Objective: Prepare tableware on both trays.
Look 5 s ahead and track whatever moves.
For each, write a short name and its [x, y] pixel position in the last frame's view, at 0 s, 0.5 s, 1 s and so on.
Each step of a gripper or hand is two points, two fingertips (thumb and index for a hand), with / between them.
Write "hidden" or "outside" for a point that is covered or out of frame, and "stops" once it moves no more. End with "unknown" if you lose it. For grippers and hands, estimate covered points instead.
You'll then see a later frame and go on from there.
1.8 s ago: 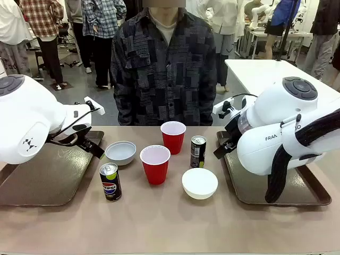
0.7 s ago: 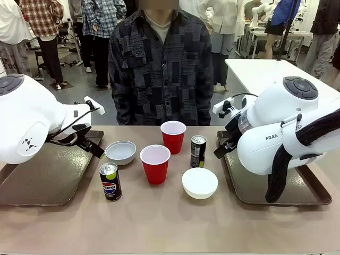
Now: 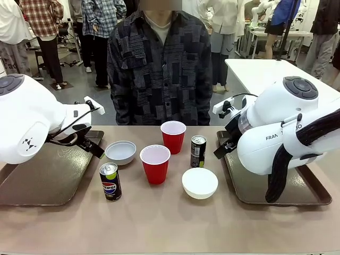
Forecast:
hand on the left: outside outside outside outside outside outside outside outside [127, 125]/[122, 130] [151, 133]/[131, 151] [166, 147]/[140, 169]
robot's left gripper: [103, 157]/[86, 146] [86, 148]/[68, 137] [54, 159]/[40, 145] [52, 144]/[43, 143] [4, 122]/[5, 139] outside outside stops
robot's right gripper: [233, 144]/[216, 156] [248, 139]/[229, 152] [280, 148]/[258, 161] [295, 147]/[274, 149] outside outside outside stops

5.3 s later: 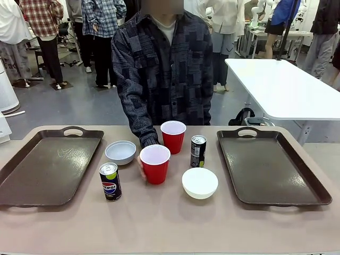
red plastic cup: [155, 164] [152, 118] [151, 55] [129, 76] [49, 137] [35, 145] stops
white bowl: [200, 183] [200, 183] [200, 183] [200, 183] [200, 183] [200, 183] [199, 182] [197, 176] [197, 163] [216, 152] [270, 137]
hand on the left: [167, 161]/[145, 179] [160, 110]/[149, 132] [140, 61]/[165, 66] [127, 78]/[135, 88] [65, 134]/[42, 144] [53, 129]/[42, 131] [55, 99]/[56, 106] outside outside outside outside
robot's right gripper: outside [299, 155]/[270, 150] [246, 176]/[218, 175] [247, 174]/[218, 173] [229, 186]/[201, 188] [217, 188]/[211, 188] [214, 183]/[209, 183] [212, 181]/[211, 181] [214, 157]/[212, 157] [231, 153]/[230, 153] [291, 136]/[290, 136]

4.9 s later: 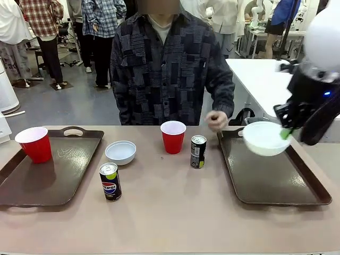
white bowl: [267, 138] [283, 134] [282, 140] [289, 153] [299, 160] [292, 160] [277, 164] [268, 169] [268, 174] stops
black Pepsi can: [198, 151] [198, 151] [216, 147] [264, 140] [271, 143] stops
hand on the right: [206, 120]/[209, 123] [189, 150]/[195, 154] [207, 146]/[216, 148] [255, 142]/[270, 140] [261, 142]/[277, 140] [251, 120]/[254, 125] outside outside outside outside outside
robot's right gripper: [281, 139]/[279, 139] [300, 134]/[299, 133] [299, 135]/[298, 135] [307, 153]/[306, 153] [324, 155]/[323, 155] [314, 159]/[312, 159] [283, 165]/[282, 165] [281, 168]/[280, 168] [287, 171]/[274, 171] [298, 160]/[274, 160] [321, 147]/[290, 149]

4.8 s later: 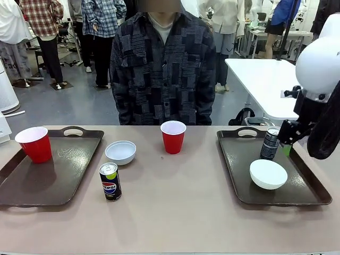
black Pepsi can: [110, 182] [110, 182] [110, 182] [110, 182] [110, 182] [119, 144] [132, 81] [156, 44] [155, 58] [112, 115] [66, 141]
hand on the left: outside [133, 107]/[131, 113] [129, 131]/[122, 138] [124, 169]/[108, 179] [123, 179]/[105, 190] [123, 143]/[121, 150] [124, 81]/[147, 81] [147, 43]/[168, 44] [147, 59]/[168, 63] [123, 112]/[115, 116] [75, 143]/[58, 143]
robot's left gripper: outside outside outside outside [4, 87]/outside [38, 101]/[14, 97] [49, 104]/[23, 101] [34, 109]/[10, 108] [57, 120]/[32, 119] [84, 134]/[60, 130] outside
robot's right gripper: [316, 152]/[286, 154] [320, 148]/[289, 151] [320, 149]/[289, 152] [317, 153]/[290, 146] outside outside outside stops

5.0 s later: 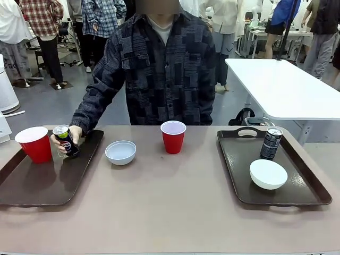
red plastic cup: [173, 137] [173, 137] [173, 137] [173, 137] [173, 137] [173, 137] [173, 137] [173, 138] [173, 138] [172, 132] [168, 97]
pale grey bowl: [121, 152] [121, 152] [121, 152] [121, 152] [121, 152] [121, 152] [121, 152] [122, 152] [124, 152] [119, 152] [92, 150]
hand on the right: outside outside outside outside outside outside outside outside outside [169, 132]/[177, 136] [173, 100]/[164, 105]
robot's left gripper: outside [6, 143]/outside [75, 128]/[50, 125] [113, 128]/[89, 125] [116, 130]/[91, 127] [119, 131]/[95, 131] [123, 152]/[100, 151] [117, 153]/[111, 153] [116, 153]/[110, 152] [113, 151]/[112, 151] [89, 127]/[88, 127]

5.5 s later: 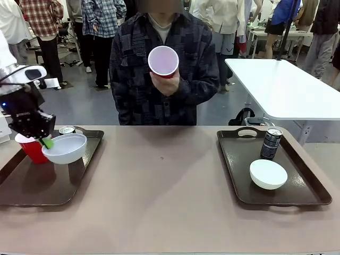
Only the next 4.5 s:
red plastic cup: [163, 63] [215, 113] [243, 137] [244, 140] stops
pale grey bowl: [64, 149] [56, 151] [54, 156] [52, 170] [50, 178] stops
hand on the right: [176, 67]/[151, 74] [205, 112]/[223, 119] [228, 135]/[251, 134] [207, 129]/[216, 131] outside outside outside outside outside outside
robot's left gripper: [51, 148]/[50, 148] [41, 149]/[40, 149] [42, 151]/[41, 151] [39, 168]/[38, 168] [47, 173]/[31, 168] [47, 173]/[27, 167] [44, 167]/[22, 161] [30, 154]/[8, 152] stops

